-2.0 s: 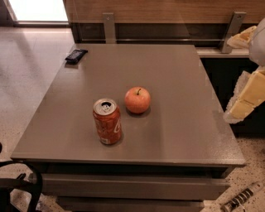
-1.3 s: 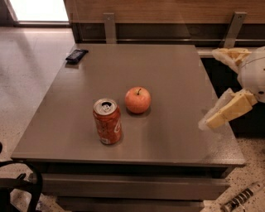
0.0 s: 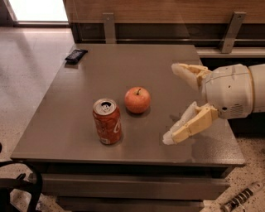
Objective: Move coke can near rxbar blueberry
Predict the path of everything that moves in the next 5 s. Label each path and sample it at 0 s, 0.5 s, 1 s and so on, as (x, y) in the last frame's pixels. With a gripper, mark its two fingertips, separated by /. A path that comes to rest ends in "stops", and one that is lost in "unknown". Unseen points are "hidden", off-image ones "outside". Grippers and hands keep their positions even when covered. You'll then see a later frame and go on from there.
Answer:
red coke can: (108, 121) (108, 121) (108, 121) (108, 121) (108, 121) (108, 121) (106, 125) (107, 121) (109, 116) (124, 90) (137, 62)
robot gripper: (166, 140)/(173, 68) (148, 144)/(159, 77) (134, 149)/(148, 86) (121, 154)/(133, 91) (111, 155)/(121, 92) (99, 146)/(108, 95) (93, 132)/(99, 104) (95, 127)/(100, 100) (97, 122)/(102, 96) (113, 94)/(120, 69) (128, 63)/(137, 39)

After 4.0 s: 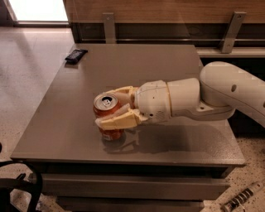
red coke can: (109, 116) (124, 90) (137, 62) (143, 33) (137, 21) (127, 19) (122, 19) (119, 18) (113, 18) (104, 24) (93, 36)
robot gripper: (97, 122)/(102, 96) (113, 94)/(120, 69) (128, 63)/(137, 39) (133, 29)/(141, 10) (126, 15)/(135, 0) (116, 13)/(125, 0) (111, 13)/(120, 1) (108, 11)/(117, 0) (101, 12)/(109, 2) (92, 18)/(100, 9) (81, 30)/(89, 21)

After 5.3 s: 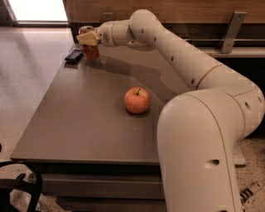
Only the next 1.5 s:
robot gripper: (77, 38)/(85, 29) (76, 43)/(84, 34) stops

